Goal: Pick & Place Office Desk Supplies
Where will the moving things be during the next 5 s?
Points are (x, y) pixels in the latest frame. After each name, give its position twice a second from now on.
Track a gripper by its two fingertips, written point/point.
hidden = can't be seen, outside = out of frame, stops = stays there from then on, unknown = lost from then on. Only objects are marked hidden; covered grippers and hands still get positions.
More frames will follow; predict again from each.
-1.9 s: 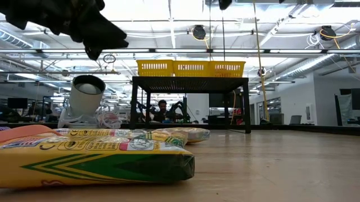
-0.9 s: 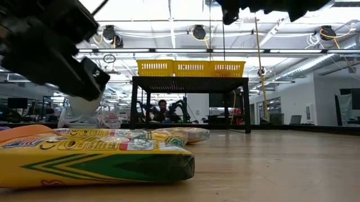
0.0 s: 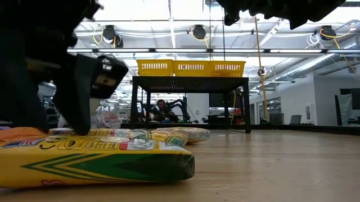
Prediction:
salmon pink rubber band: (24, 134) (24, 135) (69, 78) (119, 27) (168, 15) (182, 23) (184, 29) (185, 32) (189, 25) (198, 29) (209, 34)
robot's left gripper: (83, 133)/(42, 136) (83, 158)/(43, 166) (80, 130)/(76, 130) (144, 20)/(143, 20) (176, 17)/(176, 17) (187, 18)/(187, 18) (191, 26)/(191, 27) (190, 27)/(190, 28) (188, 20)/(192, 19) (176, 19)/(182, 17) (131, 9)/(133, 0)
robot's right gripper: outside outside outside outside/(217, 8) (221, 11)/(217, 23) (200, 18)/(197, 32) (192, 16)/(188, 30) (191, 20)/(190, 24) (191, 25)/(191, 25) (196, 31)/(196, 31) (211, 20)/(211, 20)

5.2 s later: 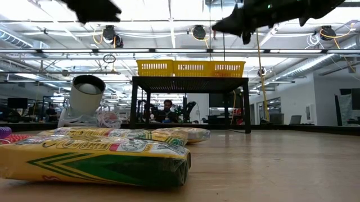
salmon pink rubber band: (215, 33) (224, 53) (226, 63) (223, 68) (223, 71) stops
robot's left gripper: (121, 21)/(122, 14) (114, 39)/(117, 31) (115, 37)/(118, 28) (115, 36)/(118, 27) (115, 36)/(118, 27) (115, 37)/(118, 27) (122, 45)/(121, 31) (126, 81)/(116, 69) (114, 127)/(104, 124) (117, 147)/(112, 150) (107, 158)/(106, 159)
robot's right gripper: (216, 28)/(216, 28) (225, 53)/(225, 53) (222, 50)/(225, 53) (220, 57)/(226, 63) (218, 53)/(223, 57) (218, 53)/(222, 57) outside outside outside outside outside

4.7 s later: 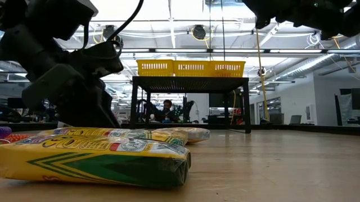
red rubber band: hidden hidden hidden hidden hidden hidden hidden (168, 59) (175, 49) (184, 36) (185, 34)
robot's left gripper: (110, 155)/(105, 161) (109, 158)/(108, 158) (141, 86)/(141, 86) (144, 76)/(142, 71) (104, 133)/(96, 136) (87, 157)/(84, 159) (108, 140)/(108, 140) (161, 65)/(161, 65) (185, 27)/(185, 27) (185, 29)/(185, 29) (184, 31)/(184, 31)
robot's right gripper: outside/(243, 0) outside outside/(244, 3) outside/(242, 7) outside/(242, 8) outside/(242, 7) outside/(242, 7) (243, 7)/(238, 16) (226, 17)/(222, 25) (203, 20)/(198, 32) (197, 24)/(195, 30)

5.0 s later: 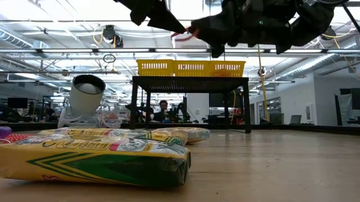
red rubber band: (185, 34) (184, 38) (190, 49) (201, 39) (210, 52) (222, 59) (224, 61) (225, 64) (225, 67) (225, 71) (224, 72)
robot's left gripper: (184, 31)/(184, 31) (184, 29)/(185, 29) (176, 0)/outside (142, 8)/outside (117, 49)/(123, 45) (109, 55)/(117, 50) (109, 56)/(117, 50) (109, 57)/(118, 49) (110, 55)/(119, 48) stops
robot's right gripper: (197, 24)/(195, 30) (197, 31)/(197, 31) (198, 36)/(198, 36) (203, 29)/(203, 29) (212, 43)/(212, 43) (223, 54)/(223, 54) (222, 54)/(227, 57) (222, 43)/(227, 51) (224, 41)/(230, 47) (213, 31)/(215, 39) outside

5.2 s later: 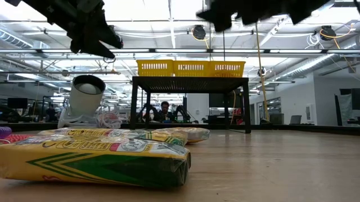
yellow and green crayon box: (183, 135) (183, 135) (183, 135) (187, 134) (197, 134) (202, 132) (206, 132) (211, 112) (205, 12) (194, 2) (190, 26)
robot's left gripper: (116, 57)/(123, 48) (148, 69)/(148, 53) (177, 97)/(173, 98) (180, 126)/(174, 135) (175, 137)/(177, 140) (182, 127)/(181, 132) (186, 127)/(185, 131) (190, 110)/(189, 110) (189, 25)/(188, 24) (180, 13)/(181, 12) (174, 35)/(175, 34)
robot's right gripper: (217, 1)/(204, 12) (210, 57)/(200, 59) (217, 1)/(209, 11) (217, 1)/(209, 9) (213, 9)/(207, 16) (213, 12)/(207, 19) (213, 13)/(207, 20) (225, 36)/(218, 44) (227, 44)/(221, 48) (225, 35)/(224, 38) (226, 29)/(225, 32)

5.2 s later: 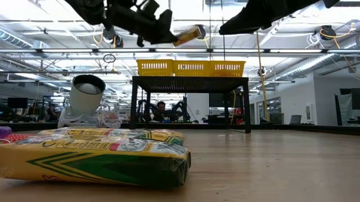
yellow and green crayon box: (188, 36) (192, 56) (191, 70) stops
yellow and green crayon box: (94, 136) (94, 136) (94, 136) (94, 136) (94, 136) (94, 136) (94, 136) (94, 136) (94, 136) (107, 109) (144, 53)
robot's left gripper: (175, 41)/(177, 40) (181, 58)/(183, 58) (179, 59)/(184, 58) (176, 45)/(184, 41) (155, 12)/(151, 1) (101, 73)/(72, 62) (96, 111)/(61, 106) (102, 120)/(75, 115) (92, 160)/(64, 175) (101, 127)/(91, 130) (144, 54)/(141, 50)
robot's right gripper: (225, 29)/(224, 32) (224, 26)/(223, 30) (224, 26)/(223, 30) (224, 26)/(223, 30) (224, 26)/(223, 30) (224, 26)/(223, 29) (224, 25)/(223, 29) (224, 25)/(223, 29) (224, 26)/(223, 29) (226, 22)/(225, 26) (253, 3)/(247, 12)

